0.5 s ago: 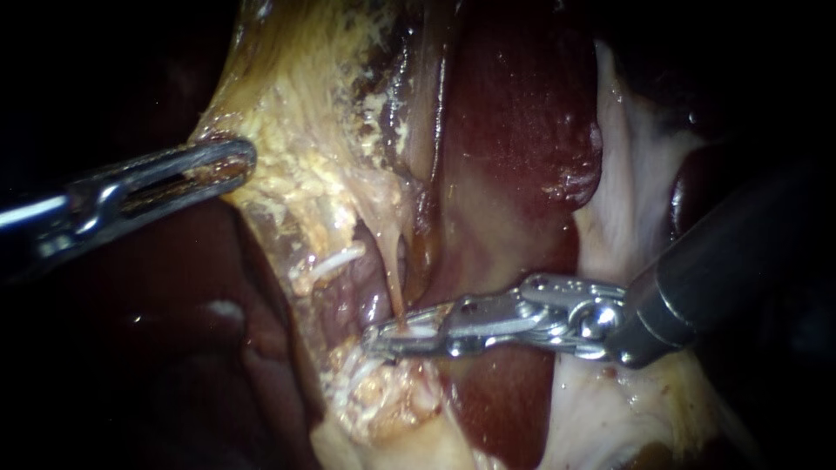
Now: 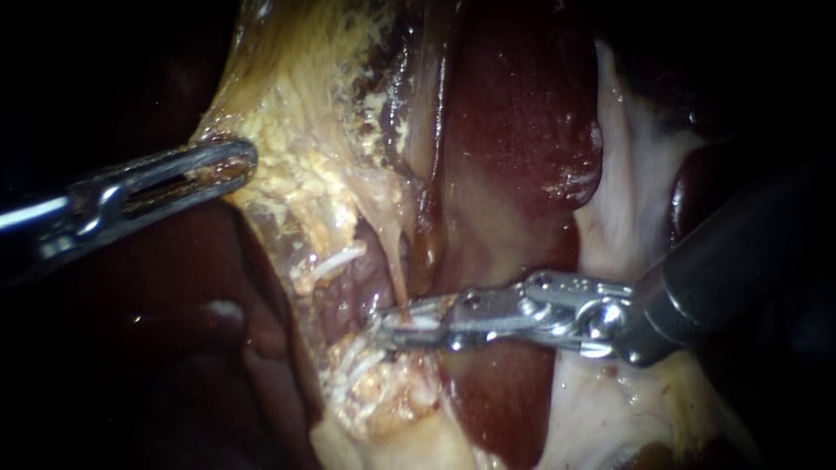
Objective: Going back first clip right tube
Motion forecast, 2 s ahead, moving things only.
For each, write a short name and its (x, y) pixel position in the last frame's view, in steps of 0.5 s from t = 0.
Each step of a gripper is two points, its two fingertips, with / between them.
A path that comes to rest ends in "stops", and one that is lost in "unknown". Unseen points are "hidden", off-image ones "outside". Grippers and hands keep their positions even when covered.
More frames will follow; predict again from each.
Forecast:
white plastic clip: (411, 322) (435, 336) (427, 336) (418, 336) (410, 337)
thin pinkish tissue tube: (396, 275) (413, 281) (408, 280) (404, 280) (400, 279)
right gripper: (374, 319)/(370, 336) (401, 287)/(395, 358) (436, 263)/(432, 343) (471, 239)/(470, 328) (506, 215)/(508, 313)

